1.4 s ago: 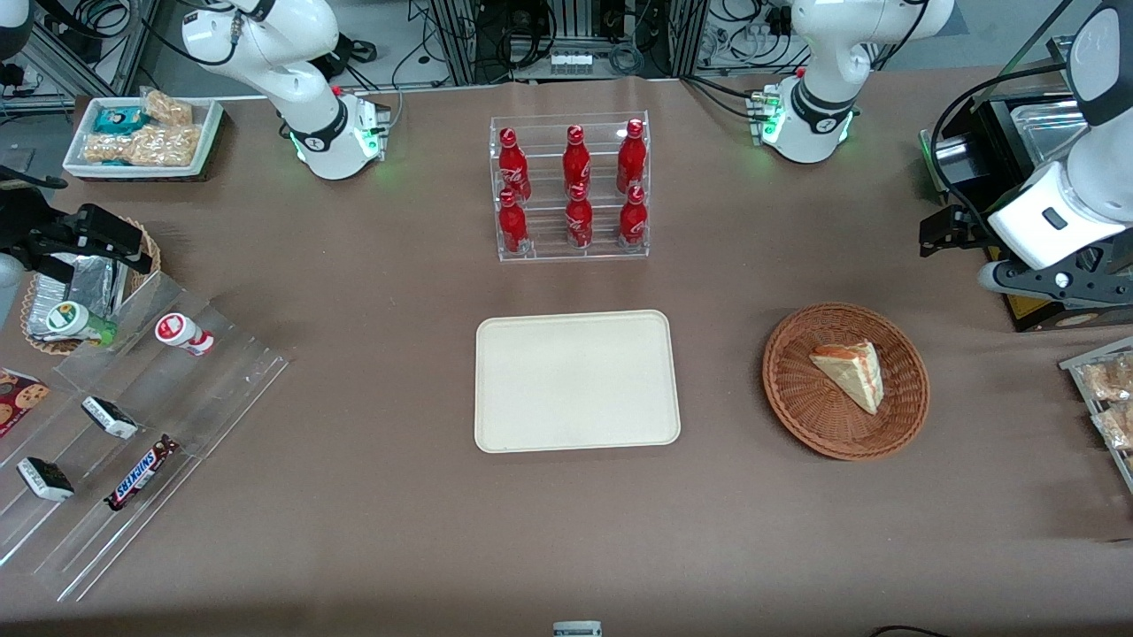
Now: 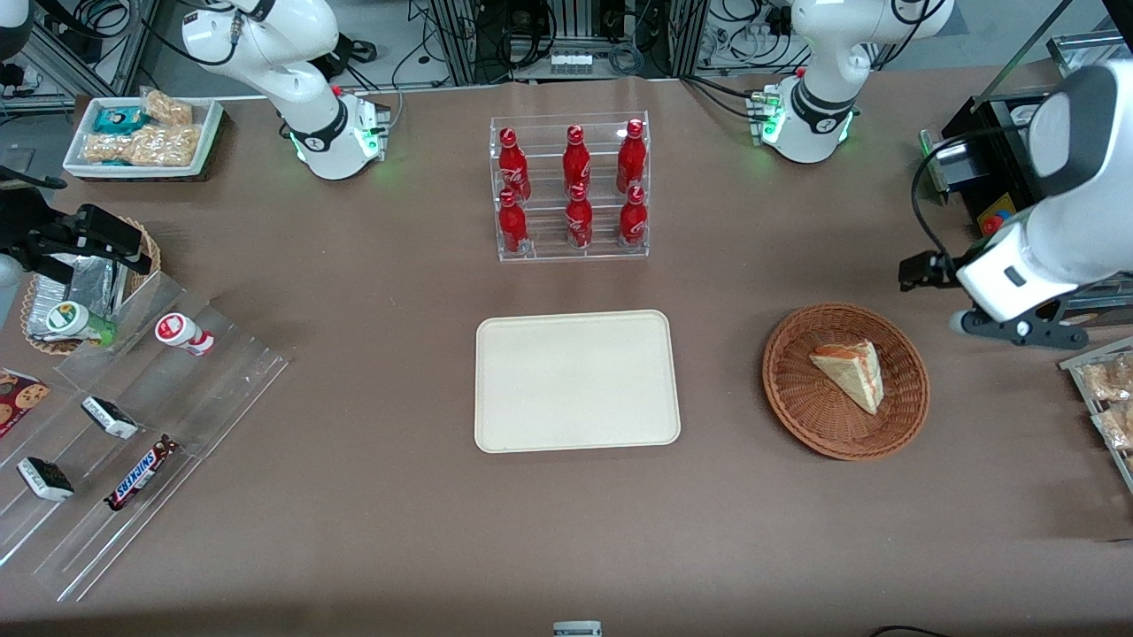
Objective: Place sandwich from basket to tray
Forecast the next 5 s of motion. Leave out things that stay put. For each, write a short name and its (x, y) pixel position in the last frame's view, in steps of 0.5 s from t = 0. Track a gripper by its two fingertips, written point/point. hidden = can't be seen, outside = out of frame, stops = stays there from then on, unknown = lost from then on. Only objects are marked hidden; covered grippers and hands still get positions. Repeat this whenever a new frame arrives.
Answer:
triangular sandwich: (852, 373) (852, 373) (852, 373) (852, 373) (852, 373) (843, 380) (724, 380) (665, 378) (607, 375) (568, 373) (568, 373)
gripper: (906, 284)/(973, 294) (873, 324)/(928, 323) (865, 353)/(904, 327) (861, 372)/(884, 334) (854, 374)/(862, 354) (848, 375)/(853, 368) (728, 371)/(734, 366) (610, 364)/(617, 362) (576, 356)/(583, 354) (554, 360)/(587, 353) (613, 350)/(669, 338)

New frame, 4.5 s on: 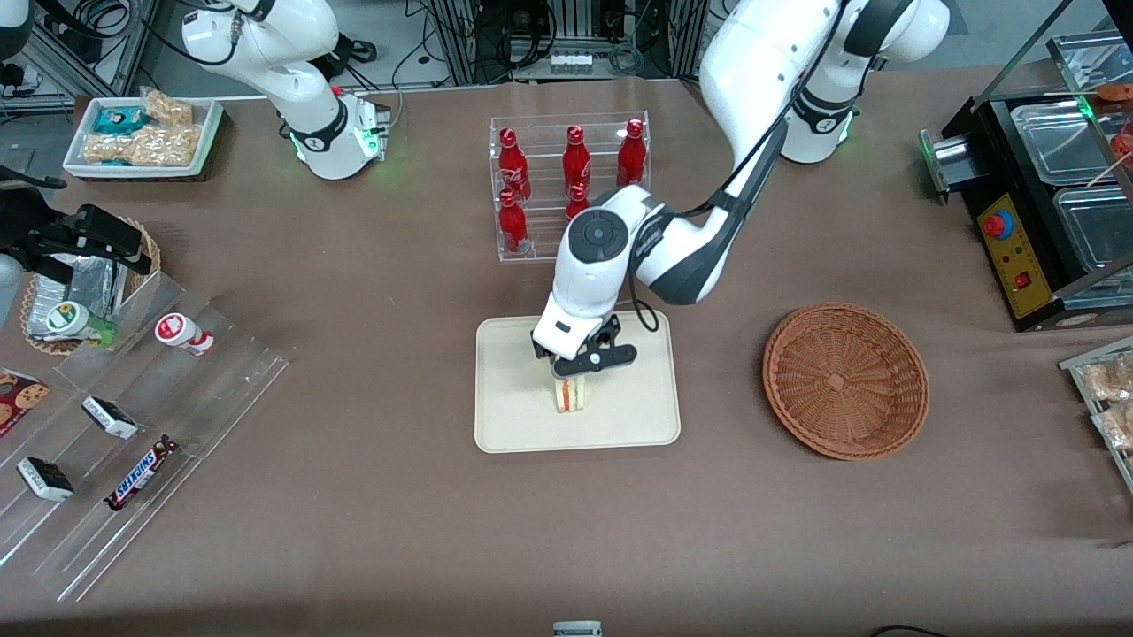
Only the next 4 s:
gripper: (553, 359)/(588, 351) (621, 350)/(677, 338) (759, 362)/(816, 348) (821, 351)/(881, 338) (872, 332)/(932, 321) (893, 297)/(957, 297) (922, 279)/(992, 285) (925, 270)/(996, 275) (924, 259)/(995, 264)

